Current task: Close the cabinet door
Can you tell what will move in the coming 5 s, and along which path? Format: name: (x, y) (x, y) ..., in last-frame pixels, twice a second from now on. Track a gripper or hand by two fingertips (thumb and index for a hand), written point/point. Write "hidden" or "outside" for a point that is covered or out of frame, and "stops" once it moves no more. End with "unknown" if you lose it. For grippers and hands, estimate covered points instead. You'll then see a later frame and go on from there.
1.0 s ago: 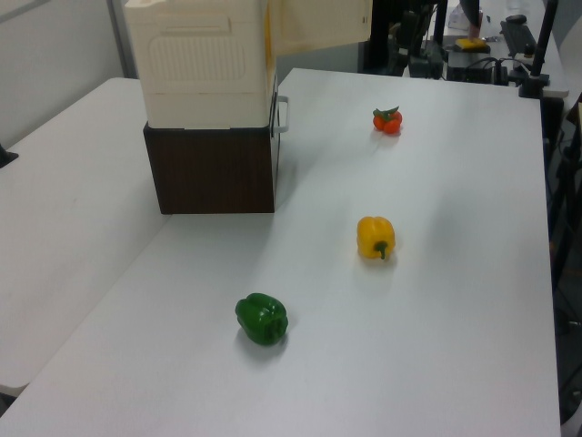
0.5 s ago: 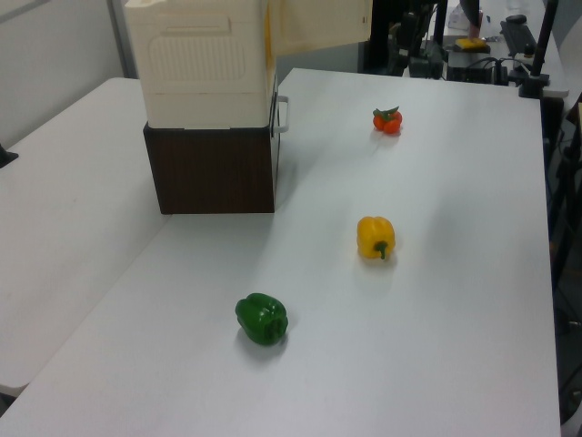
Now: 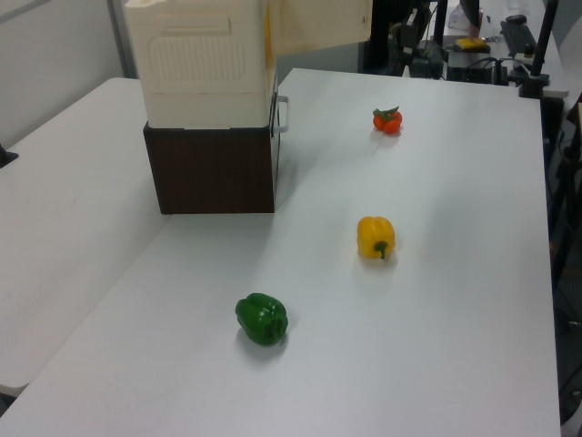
cream cabinet door: (322, 16) (322, 16) (322, 16) (322, 17) (318, 22) (297, 35) (272, 43) (268, 43) stops
human hand: outside outside outside outside outside (573, 45)/(575, 33) (568, 43)/(564, 32) (565, 42)/(561, 30) outside outside outside
gripper: (407, 65)/(406, 65) outside outside outside (368, 9)/(368, 9) (332, 35)/(332, 35) (274, 56)/(274, 56) (267, 48)/(267, 47) (266, 48)/(266, 48) (335, 80)/(329, 80) (416, 64)/(398, 74)

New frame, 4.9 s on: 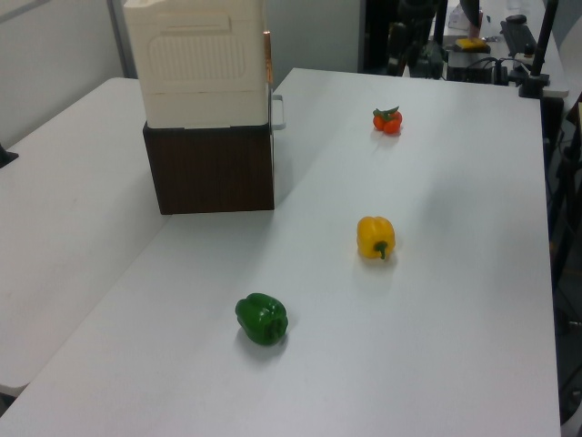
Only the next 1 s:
gripper: (406, 70)/(389, 78) (442, 40)/(421, 51) (406, 76)/(393, 90)

